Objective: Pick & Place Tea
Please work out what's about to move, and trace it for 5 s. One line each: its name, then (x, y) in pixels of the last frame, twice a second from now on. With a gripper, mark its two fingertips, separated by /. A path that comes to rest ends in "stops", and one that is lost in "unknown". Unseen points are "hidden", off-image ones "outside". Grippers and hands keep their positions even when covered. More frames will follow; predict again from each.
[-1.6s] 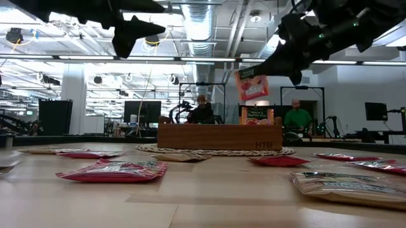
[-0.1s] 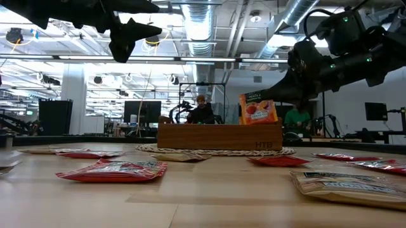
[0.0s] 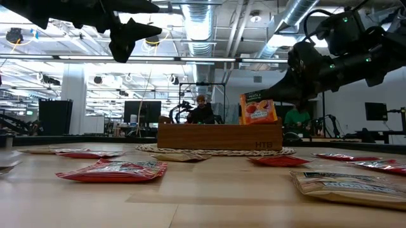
orange peach tea packet: (258, 108) (258, 112) (257, 115) (255, 115) (258, 119) stops
robot's right gripper: (260, 97)/(260, 97) (260, 99)/(260, 99) (259, 103)/(259, 103) (257, 103)/(257, 103) (259, 108)/(260, 109) (259, 99)/(260, 103) (262, 92)/(262, 95) (252, 104)/(252, 104) (258, 101)/(258, 101) (261, 107)/(261, 107) (263, 108)/(263, 108)

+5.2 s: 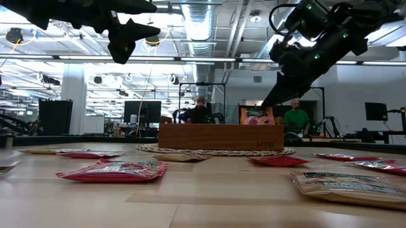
robot's left gripper: (160, 27)/(156, 8) (160, 26)/(156, 7) (160, 25)/(155, 5) (161, 22)/(156, 3) (161, 20)/outside (161, 18)/outside (160, 17)/outside (158, 24)/(153, 1) (157, 24)/(153, 1) (155, 46)/(155, 27) (152, 54)/(152, 35)
robot's right gripper: (262, 106)/(262, 106) (258, 102)/(258, 102) (258, 102)/(258, 102) (261, 105)/(261, 105) (250, 88)/(250, 88) (243, 109)/(243, 109) (250, 81)/(250, 81) (334, 58)/(334, 58) (378, 80)/(378, 80) (352, 105)/(347, 107) (342, 144)/(330, 144)

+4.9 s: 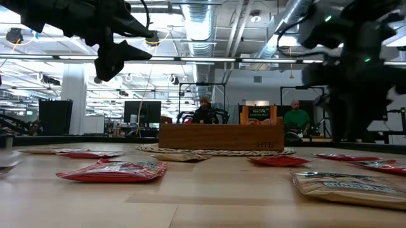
red tea packet: (346, 157) (340, 156) (333, 155) (346, 128) (338, 88) (241, 51) (223, 90) (220, 104) (219, 110) (218, 114) (216, 118)
robot's left gripper: (152, 53)/(152, 34) (151, 56)/(151, 37) (149, 59)/(150, 40) (149, 58)/(149, 39) (146, 63)/(146, 45) (140, 73)/(141, 55) (136, 80)/(136, 64) (136, 80)/(136, 64) (135, 81)/(134, 66) (135, 81)/(134, 67) (133, 84)/(132, 70)
robot's right gripper: (347, 141)/(335, 142) (341, 155)/(326, 154) (334, 162)/(325, 160) (345, 159)/(345, 159) (333, 83)/(333, 83) (235, 51)/(235, 51) (225, 86)/(225, 86) (220, 98)/(220, 98) (222, 104)/(222, 104) (222, 107)/(223, 107) (222, 110)/(223, 106)

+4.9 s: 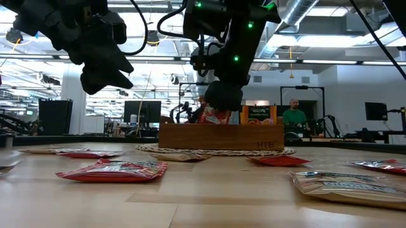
red tea packet: (215, 118) (218, 120) (221, 123) (222, 125) (221, 127) stops
red tea packet: (384, 167) (384, 167) (384, 167) (384, 167) (384, 167) (384, 167) (384, 167) (384, 167) (384, 166) (383, 165) (372, 163)
robot's left gripper: (133, 84)/(132, 70) (132, 84)/(131, 69) (132, 83)/(131, 69) (132, 83)/(131, 69) (131, 83)/(130, 68) (124, 73)/(120, 52) (132, 62)/(130, 39) (135, 64)/(134, 42) (135, 64)/(134, 42) (134, 67)/(135, 46) (134, 67)/(134, 46)
robot's right gripper: (221, 110)/(222, 106) (227, 108)/(228, 104) (225, 113)/(225, 109) (225, 115)/(225, 111) (235, 83)/(234, 79) (295, 28)/(290, 30) (378, 52)/(365, 59) (397, 96)/(370, 102) (405, 120)/(364, 125) (390, 173)/(352, 167) (376, 173)/(357, 170)

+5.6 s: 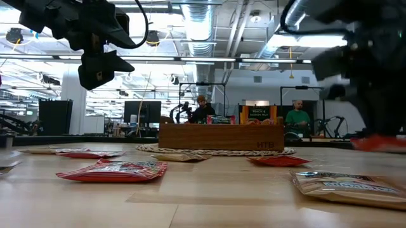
red tea packet: (386, 144) (292, 71) (237, 63) (224, 85) (220, 100) (220, 109) (220, 111) (220, 112) (221, 114) (220, 118) (219, 127)
robot's left gripper: (134, 67)/(134, 46) (134, 68)/(134, 47) (129, 74)/(130, 54) (125, 80)/(126, 61) (125, 80)/(125, 62) (125, 80)/(125, 62) (125, 80)/(125, 61) (125, 80)/(125, 61) (122, 79)/(121, 59) stops
robot's right gripper: (380, 148)/(380, 148) (287, 60)/(287, 60) (230, 55)/(230, 55) (221, 88)/(221, 88) (223, 97)/(223, 97) (220, 105)/(220, 105) (222, 105)/(222, 105) (221, 106)/(221, 106) (222, 109)/(222, 105) (222, 109)/(222, 105) (219, 107)/(218, 101)

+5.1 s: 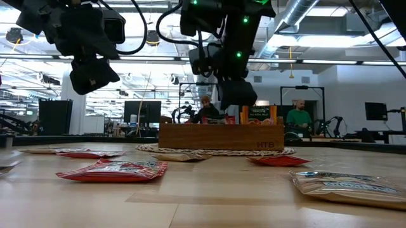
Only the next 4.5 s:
red tea packet: (279, 161) (279, 161) (279, 161) (279, 161) (279, 161) (279, 161) (277, 159) (272, 158) (287, 149) (251, 93)
robot's left gripper: (119, 77)/(117, 56) (117, 76)/(114, 55) (113, 71)/(110, 47) (110, 75)/(107, 52) (105, 82)/(102, 60) (106, 82)/(103, 61) stops
robot's right gripper: (222, 109)/(220, 101) (250, 87)/(246, 78) (281, 55)/(273, 54) (289, 98)/(279, 98) (270, 121)/(263, 122) (271, 138)/(264, 138) (277, 176)/(267, 171) (268, 163)/(264, 162) (276, 158)/(276, 158) (249, 96)/(249, 96)

